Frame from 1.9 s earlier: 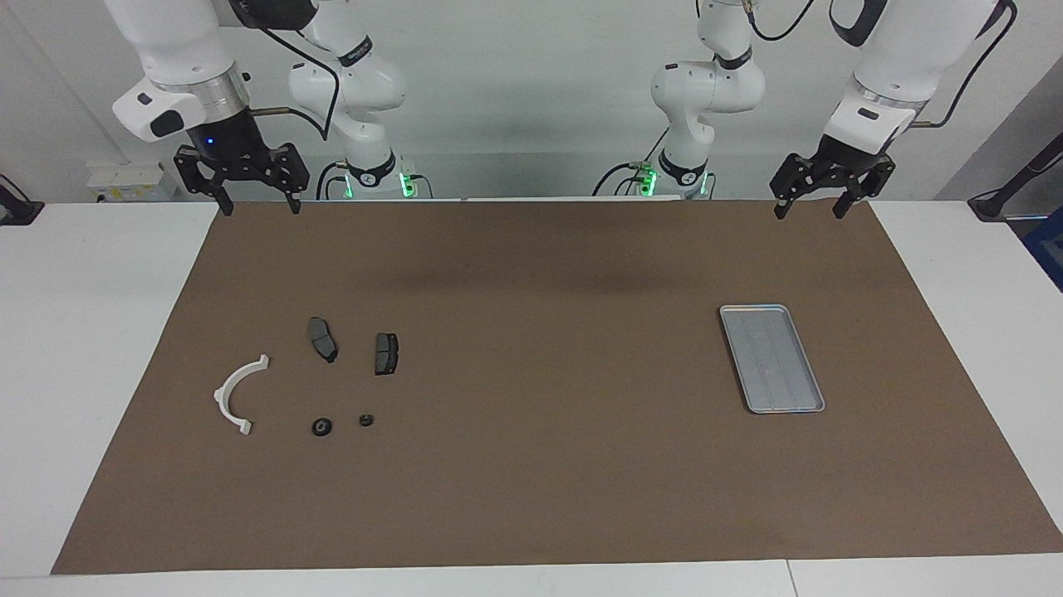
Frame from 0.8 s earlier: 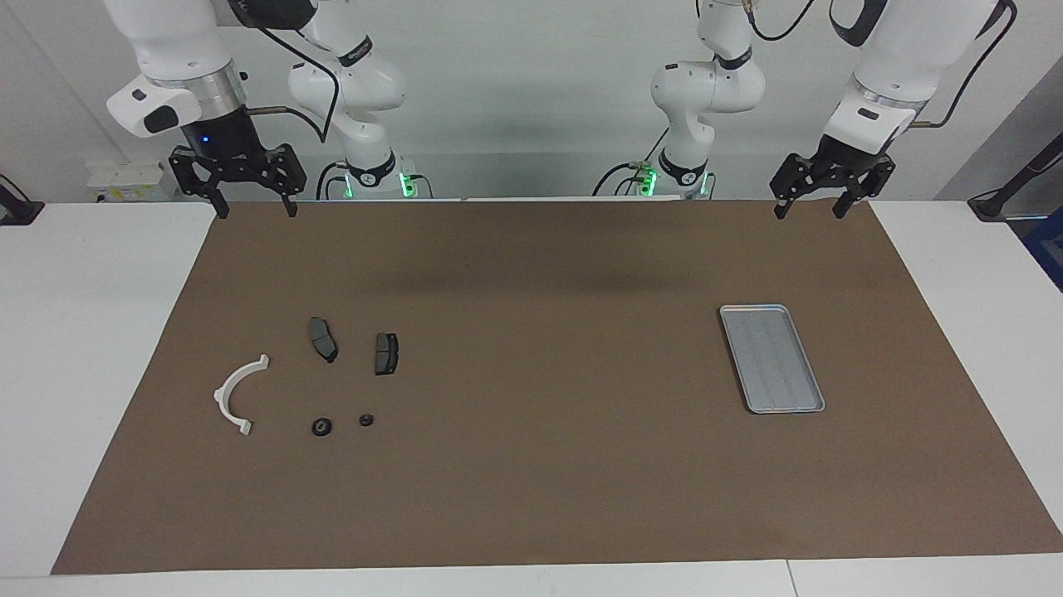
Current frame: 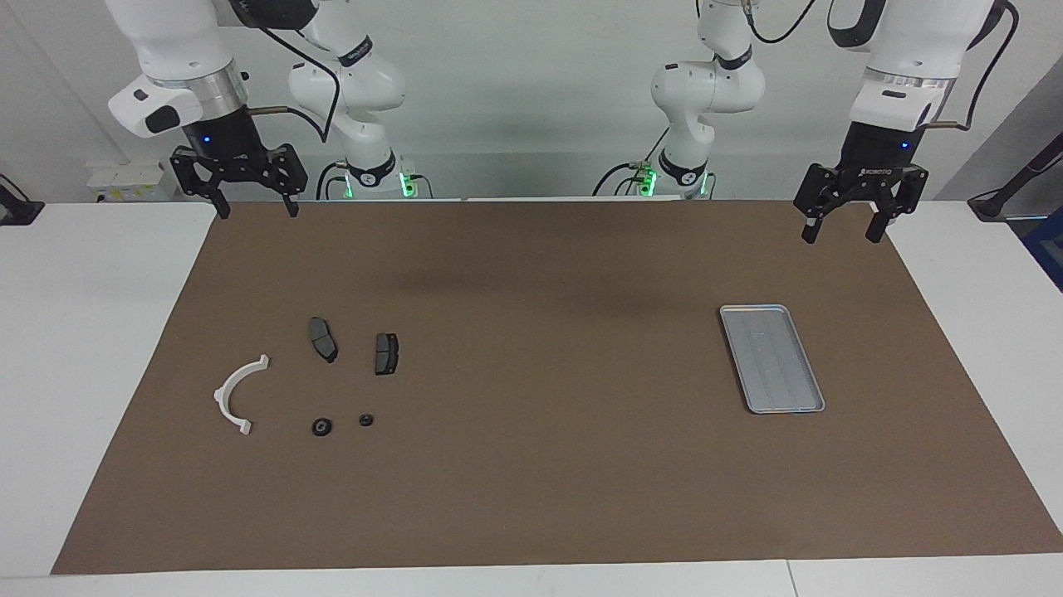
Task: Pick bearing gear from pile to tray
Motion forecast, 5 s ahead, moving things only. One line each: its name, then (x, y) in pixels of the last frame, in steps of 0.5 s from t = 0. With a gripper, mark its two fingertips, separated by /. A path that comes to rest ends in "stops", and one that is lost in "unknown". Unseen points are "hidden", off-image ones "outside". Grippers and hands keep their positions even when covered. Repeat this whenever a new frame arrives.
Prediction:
robot's left gripper: (814, 240)/(874, 239) (851, 254)/(917, 253) (881, 249)/(950, 248) (904, 244)/(976, 244) (921, 242)/(996, 241) (915, 246)/(988, 245) (846, 247)/(911, 246) (801, 220)/(859, 219) (786, 199)/(841, 198) (784, 197)/(839, 196) (788, 187)/(843, 186)
robot's right gripper: (229, 215)/(292, 213) (229, 215)/(293, 212) (231, 216)/(294, 213) (238, 240)/(300, 237) (259, 304)/(314, 307) (290, 372)/(340, 378) (296, 403)/(342, 413) (298, 415)/(343, 426) (295, 421)/(340, 435) (301, 423)/(341, 437) (311, 430)/(335, 438)

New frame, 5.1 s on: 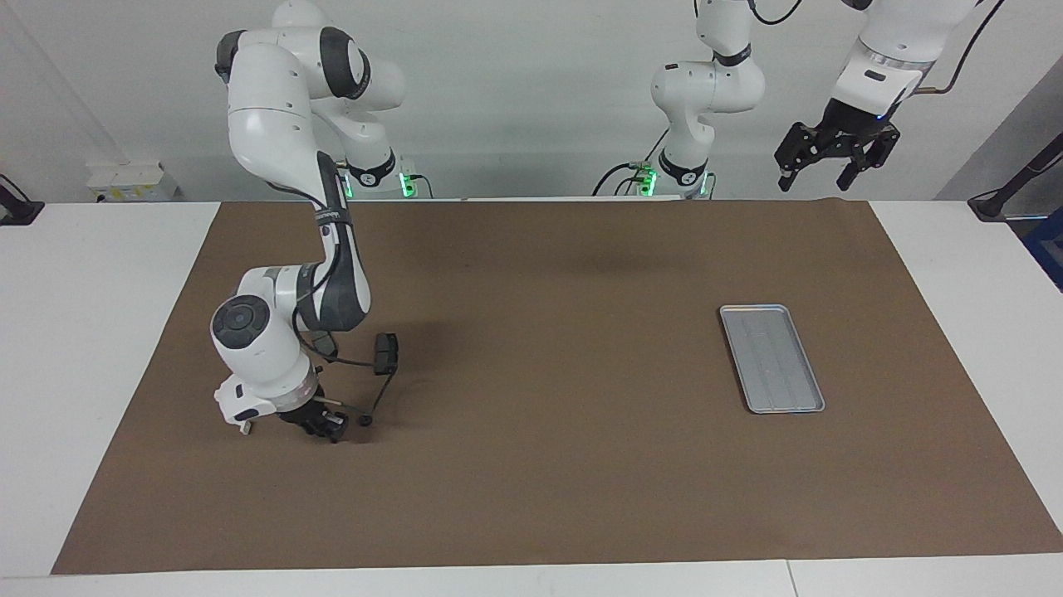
larger black bearing gear: (326, 428) (323, 429) (318, 425) (311, 397) (320, 352) (398, 292) (490, 287) (532, 295) (544, 302) (558, 310) (564, 313)
robot's left gripper: (787, 188)/(841, 186) (768, 205)/(819, 203) (772, 223)/(821, 220) (760, 255)/(807, 251) (749, 267)/(796, 264) (756, 267)/(803, 264) (822, 254)/(868, 251) (867, 238)/(910, 230) (865, 237)/(908, 230) (863, 238)/(906, 231) (852, 242)/(895, 235)
robot's right gripper: (313, 430)/(335, 438) (313, 432)/(328, 438) (309, 431)/(324, 436) (297, 392)/(315, 398) (303, 331)/(323, 336) (384, 290)/(404, 295) (475, 285)/(493, 292) (519, 295)/(535, 301) (530, 303)/(546, 308) (554, 312)/(569, 317) (555, 316)/(569, 321)

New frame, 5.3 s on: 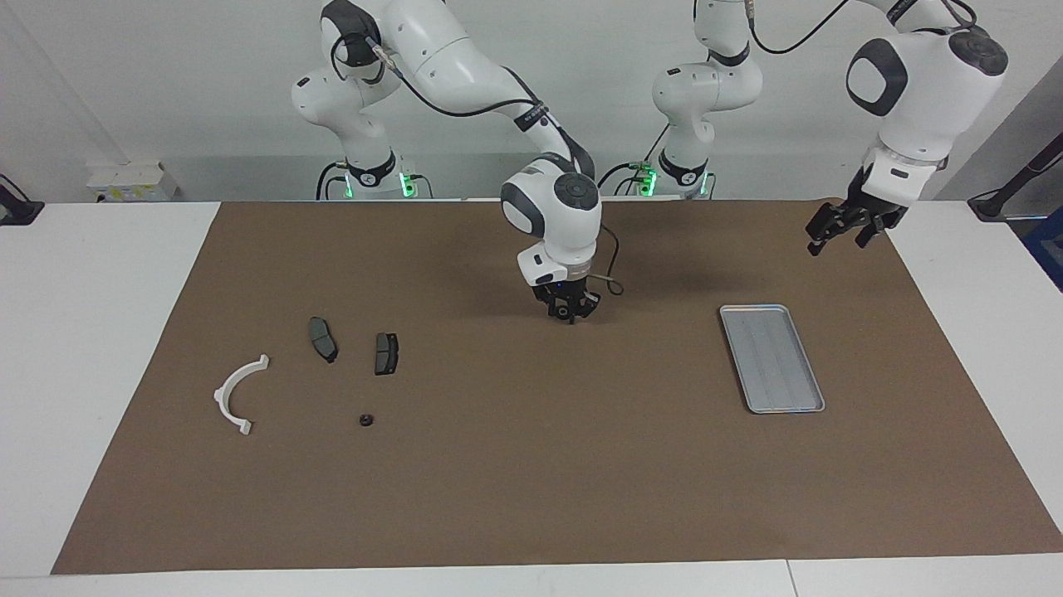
robot's left gripper: (816, 252)/(860, 244) (759, 259)/(804, 250) (676, 277)/(720, 268) (596, 316)/(640, 304) (557, 314)/(599, 302) (545, 308)/(586, 297) (535, 305)/(576, 295) (544, 310)/(583, 301) (545, 313)/(583, 303) (545, 316)/(580, 307) (554, 316)/(569, 313)
robot's right gripper: (553, 315)/(572, 322) (532, 305)/(573, 323) (455, 312)/(504, 325) (351, 344)/(403, 355) (311, 376)/(363, 385) (323, 408)/(373, 416) (337, 421)/(383, 429) (343, 421)/(383, 433) (346, 418)/(382, 429) (347, 415)/(381, 426) (359, 421)/(370, 425)

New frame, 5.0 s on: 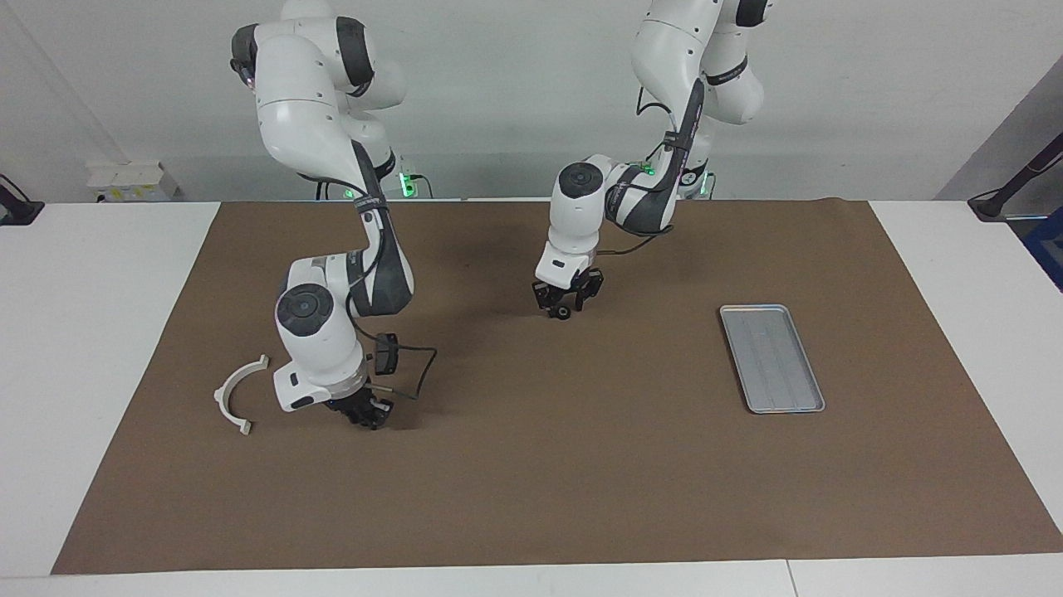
larger black bearing gear: (563, 312) (568, 315) (640, 313) (770, 306) (798, 311) (776, 324) (761, 333) stops
smaller black bearing gear: (365, 420) (365, 420) (362, 418) (351, 370) (375, 328) (435, 300) (509, 286) (556, 292) (567, 302) (576, 319) (576, 330)
robot's left gripper: (553, 316)/(571, 312) (560, 319)/(575, 316) (670, 313)/(687, 310) (785, 305)/(802, 304) (790, 312)/(807, 312) (765, 329)/(782, 329) (755, 336)/(771, 335) (752, 337)/(769, 336) (746, 336)/(777, 335) (754, 339)/(789, 338) (744, 343)/(779, 339)
robot's right gripper: (359, 421)/(370, 425) (359, 421)/(370, 425) (348, 414)/(359, 417) (331, 364)/(344, 368) (359, 327)/(373, 329) (428, 297)/(441, 301) (506, 282)/(518, 286) (549, 292)/(560, 297) (555, 300)/(566, 305) (573, 321)/(583, 326) (573, 329)/(583, 334)

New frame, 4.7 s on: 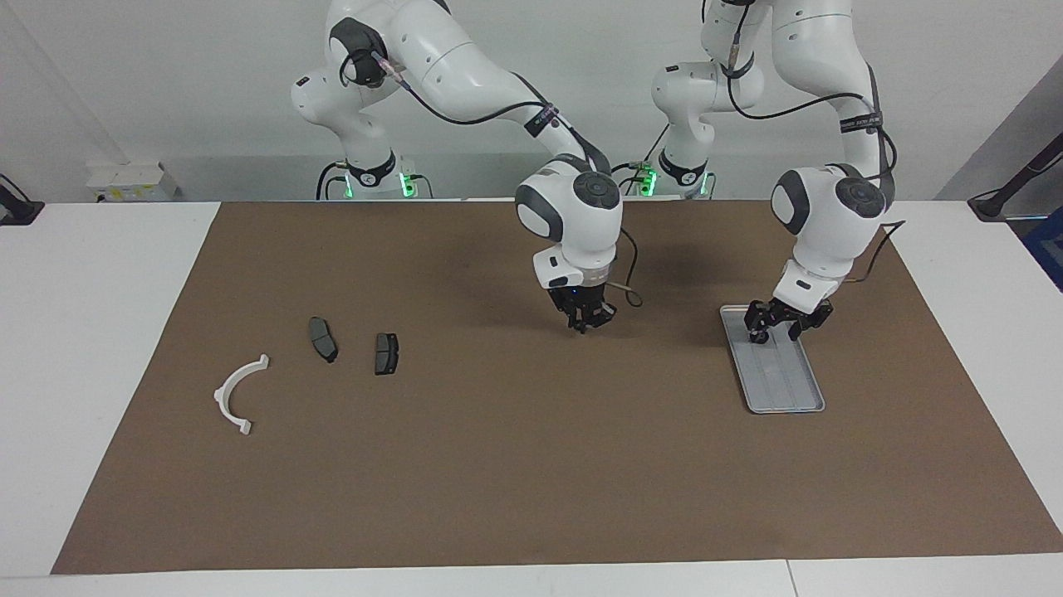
robot's left gripper: (756, 341)/(791, 339) (742, 344)/(776, 340) (721, 347)/(755, 341) (717, 348)/(750, 341) (651, 337)/(684, 328) (602, 331)/(634, 320) (566, 336)/(598, 324) stops
robot's right gripper: (573, 327)/(583, 331) (570, 332)/(580, 336) (567, 331)/(580, 338) (556, 318)/(594, 337) (534, 324)/(576, 344) (434, 348)/(487, 359) (350, 356)/(408, 358) (321, 347)/(382, 346) (310, 350)/(371, 346) (292, 342)/(353, 338) (288, 334)/(350, 330)

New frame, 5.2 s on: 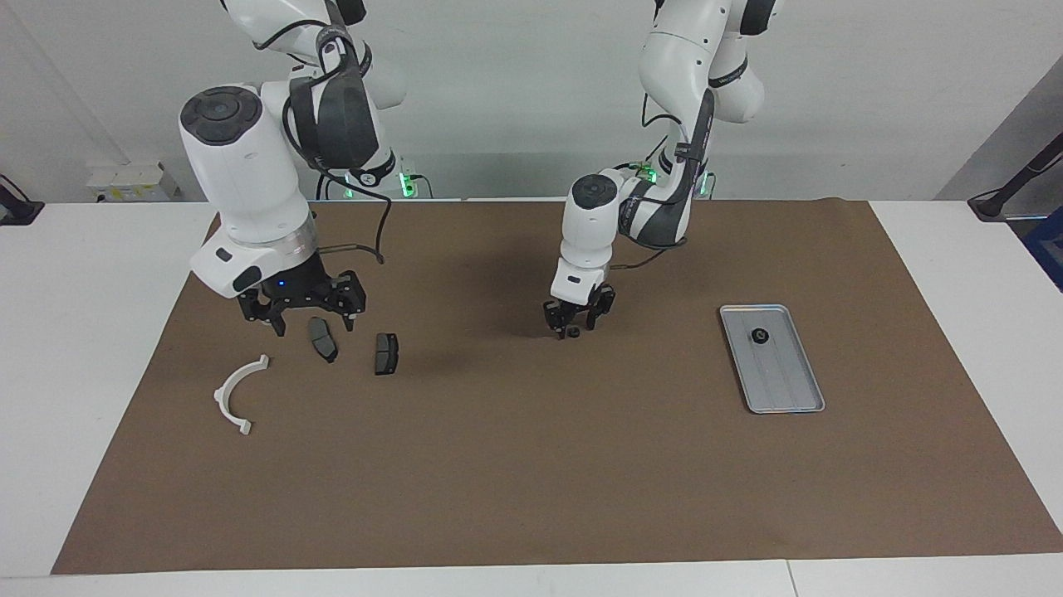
smaller black bearing gear: (573, 332) (575, 332) (637, 340) (748, 339) (796, 352) (777, 366) stops
robot's left gripper: (560, 338)/(587, 329) (570, 339)/(580, 336) (629, 349)/(641, 346) (770, 343)/(783, 341) (788, 361)/(800, 360) (775, 371)/(786, 370) (769, 371)/(781, 370) (765, 371)/(785, 369) (766, 373)/(802, 370) (801, 337)/(843, 328) (790, 257)/(835, 249)
robot's right gripper: (285, 331)/(348, 327) (266, 281)/(331, 278) (249, 231)/(316, 229) (242, 213)/(307, 211) (245, 237)/(309, 235) (239, 242)/(302, 241) stops

